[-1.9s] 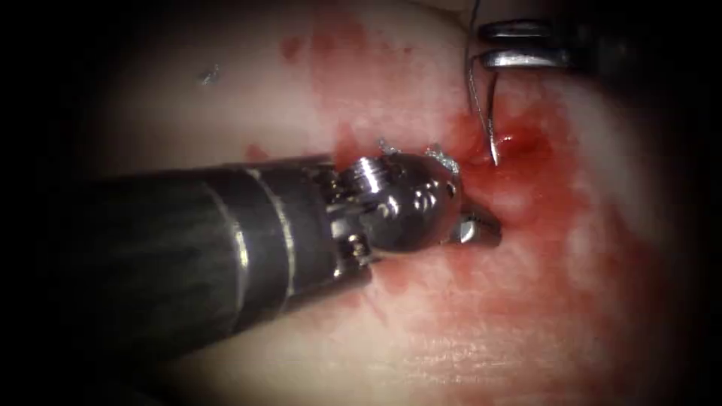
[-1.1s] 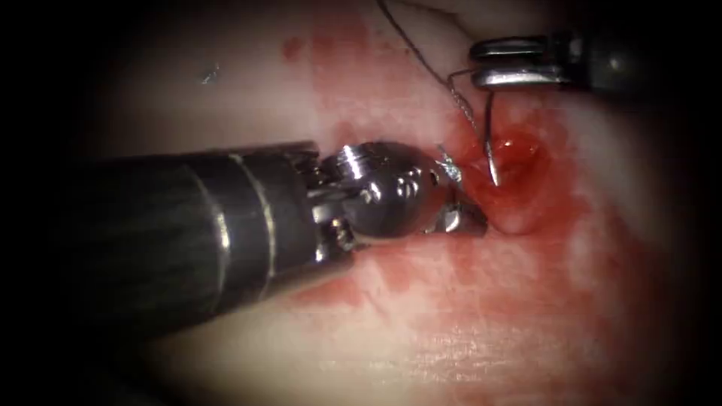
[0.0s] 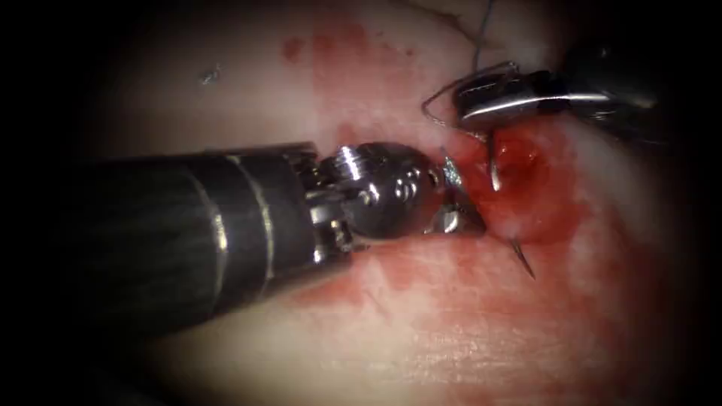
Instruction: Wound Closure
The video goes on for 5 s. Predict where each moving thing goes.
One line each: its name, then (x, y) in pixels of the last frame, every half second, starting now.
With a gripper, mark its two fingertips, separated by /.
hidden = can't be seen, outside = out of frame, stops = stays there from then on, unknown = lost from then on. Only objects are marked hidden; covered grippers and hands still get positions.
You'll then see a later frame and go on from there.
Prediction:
curved metal suture needle: (500, 193) (520, 226) (521, 176) (520, 185) (516, 204) (509, 219) (502, 233) (456, 210) (424, 197) (376, 204) (367, 211)
braided suture thread: (460, 88) (472, 106) (465, 92) (462, 103) (460, 114) (466, 102) (473, 90) (481, 90) (480, 88) (469, 101) (468, 106)
left gripper: (476, 210)/(486, 228) (469, 203)/(468, 231) (527, 206)/(520, 271) (575, 212)/(575, 263) (589, 238)/(595, 261) (579, 265)/(581, 292) (570, 291)/(567, 323) (514, 283)/(510, 314) (483, 285)/(477, 320) (429, 302)/(422, 336) (411, 313)/(405, 348)
right gripper: (455, 96)/(460, 117) (492, 148)/(513, 208) (538, 77)/(569, 147) (542, 86)/(569, 155) (545, 98)/(567, 169) (536, 119)/(555, 190) (528, 140)/(544, 212) (519, 151)/(534, 224) (525, 148)/(539, 222) (511, 153)/(524, 232) (488, 168)/(490, 197)

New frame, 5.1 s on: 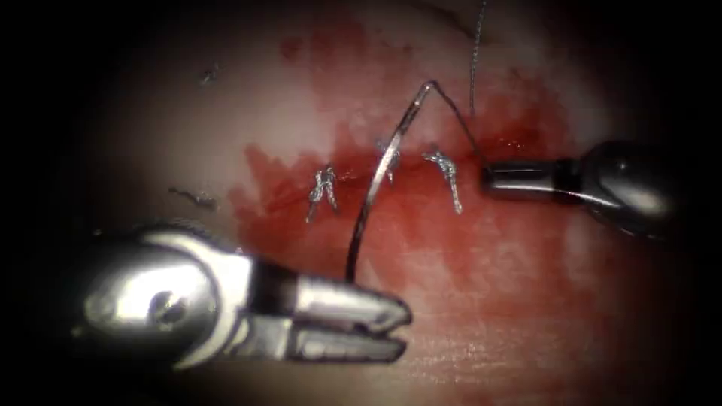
curved metal suture needle: (368, 212) (363, 211) (352, 211) (342, 219) (327, 223) (314, 214) (296, 216) (238, 223) (212, 228) (212, 213) (225, 219)
braided suture thread: (468, 107) (479, 104) (481, 102) (481, 103) (476, 113) (469, 126) (460, 144) (444, 167) (434, 159) (437, 135) (447, 129)
left gripper: (410, 315)/(404, 350) (398, 301)/(393, 335) (384, 302)/(379, 336) (375, 319)/(369, 353) (359, 323)/(353, 356) (338, 306)/(334, 336) (315, 301)/(311, 332) (246, 315)/(240, 345) (217, 326)/(211, 356) (215, 312)/(210, 342) (228, 320)/(222, 351)
right gripper: (483, 171)/(483, 187) (504, 202)/(504, 215) (509, 188)/(509, 229) (508, 163)/(507, 229) (496, 190)/(495, 223) (500, 226)/(500, 240) (503, 245)/(504, 275) (512, 220)/(521, 317) (514, 179)/(521, 270) (509, 189)/(513, 257) (508, 208)/(508, 242)

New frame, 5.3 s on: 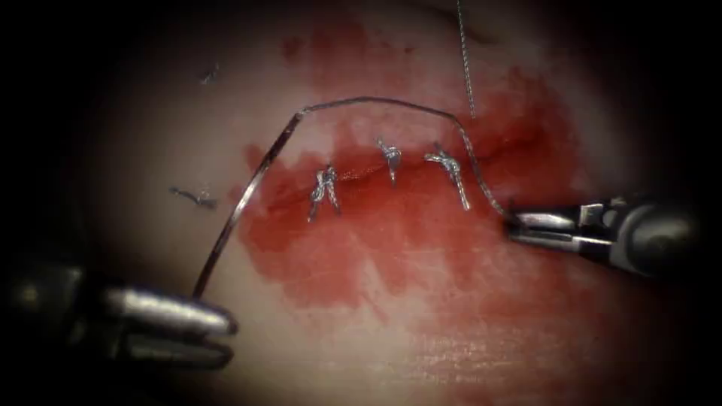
curved metal suture needle: (232, 222) (233, 223) (234, 224) (237, 247) (242, 292) (249, 297) (251, 299) (250, 299) (249, 300) (241, 305) (250, 321)
braided suture thread: (453, 126) (456, 141) (459, 155) (458, 183) (454, 224) (457, 227) (458, 228) (458, 228) (460, 226) (457, 222) (451, 218)
left gripper: (236, 325)/(230, 356) (237, 322)/(231, 354) (238, 320)/(233, 351) (245, 339)/(239, 368) (257, 381)/(251, 404) (264, 384)/(257, 404) (266, 386)/(259, 404) (265, 386)/(258, 404) (266, 386)/(259, 404) (259, 390)/(253, 404) (259, 369)/(251, 402)
right gripper: (508, 219)/(505, 233) (509, 242)/(508, 258) (511, 265)/(511, 283) (512, 279)/(512, 298) outside (442, 48)/(443, 112) (444, 45)/(446, 107) (447, 67)/(449, 93) (478, 71)/(478, 83) (505, 46)/(511, 98) (543, 77)/(555, 165)

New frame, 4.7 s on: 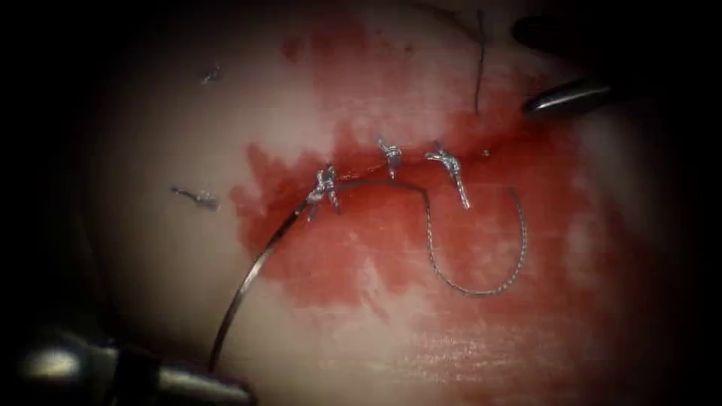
curved metal suture needle: (235, 308) (259, 329) hidden hidden hidden hidden hidden hidden hidden hidden hidden
braided suture thread: (453, 220) (449, 217) (502, 282) (502, 282) (502, 282) (501, 280) (497, 272) (501, 276) (499, 275) (492, 265) (481, 247)
left gripper: (255, 394)/(248, 404) (262, 352)/(253, 399) (92, 315)/(73, 395) (246, 328)/(232, 404) (400, 360)/(413, 404) (411, 354)/(438, 400) (400, 353)/(408, 369) (404, 316)/(411, 334) (408, 300)/(416, 318) (401, 277)/(421, 314) (361, 248)/(399, 321)
right gripper: (513, 30)/(523, 111) (563, 108)/(575, 202) (549, 115)/(558, 206) (539, 118)/(545, 210) (528, 123)/(532, 214) (523, 125)/(528, 215) (507, 152)/(514, 245) (454, 251)/(477, 357) (428, 279)/(443, 348) (444, 272)/(445, 292) (476, 239)/(477, 260)

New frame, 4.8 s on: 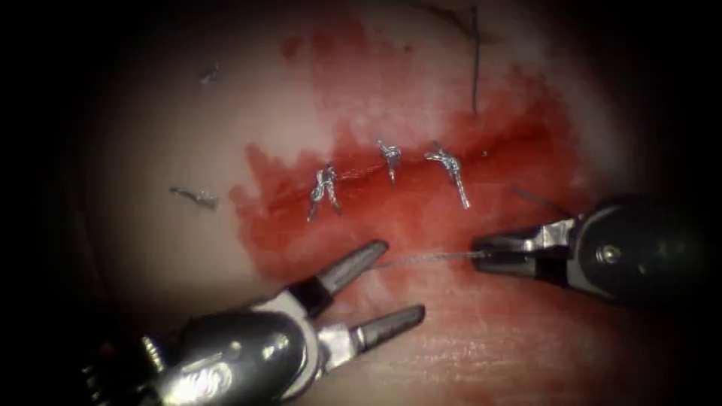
curved metal suture needle: hidden (296, 372) (296, 376) (294, 377) (290, 380) (285, 384) (282, 375) (281, 368) (284, 373) (269, 377) (290, 371)
braided suture thread: (485, 250) (476, 243) (472, 244) (470, 247) (468, 248) (468, 249) (467, 249) (467, 248) (467, 251) (465, 253) (476, 246)
left gripper: (386, 245)/(424, 312) (323, 252)/(361, 334) (294, 251)/(329, 328) (300, 271)/(314, 308) (311, 289)/(316, 308) (314, 299)/(318, 317) (319, 270)/(327, 299) (323, 246)/(345, 309) (326, 268)/(340, 308) (308, 285)/(312, 304) (341, 274)/(346, 294)

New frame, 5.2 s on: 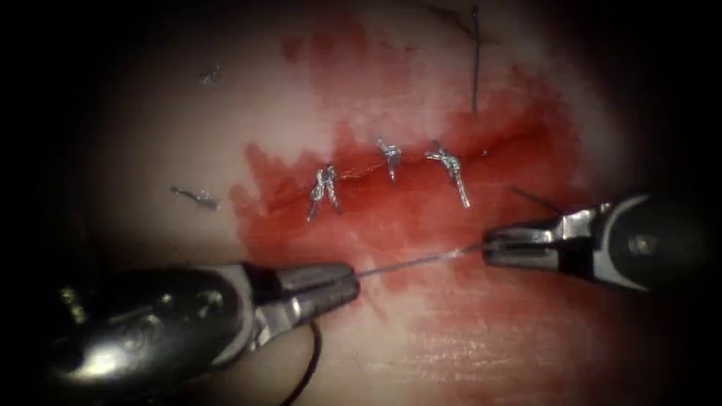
curved metal suture needle: (299, 369) (305, 354) (334, 319) (361, 312) (379, 335) (382, 335) (363, 297) (344, 259) (341, 238) (360, 240) (354, 231)
braided suture thread: (481, 244) (496, 227) (508, 191) (519, 171) (530, 180) (529, 183) (511, 178) (493, 172) (490, 160) (509, 136) (516, 110)
left gripper: (354, 270)/(359, 290) (384, 233)/(388, 256) (428, 191)/(431, 214) (471, 183)/(475, 205) (507, 212)/(511, 234) (518, 216)/(522, 238) (493, 184)/(496, 205) (468, 152)/(470, 172) (461, 137)/(462, 156) (480, 147)/(481, 166) (476, 125)/(480, 142)
right gripper: (484, 236)/(484, 257) (576, 176)/(591, 299) (541, 184)/(542, 199) (492, 173)/(493, 188) (475, 147)/(475, 164) (460, 140)/(460, 157) (446, 160)/(447, 177) (433, 181)/(435, 198) (434, 171)/(436, 187) (457, 117)/(457, 131) (465, 50)/(447, 112)

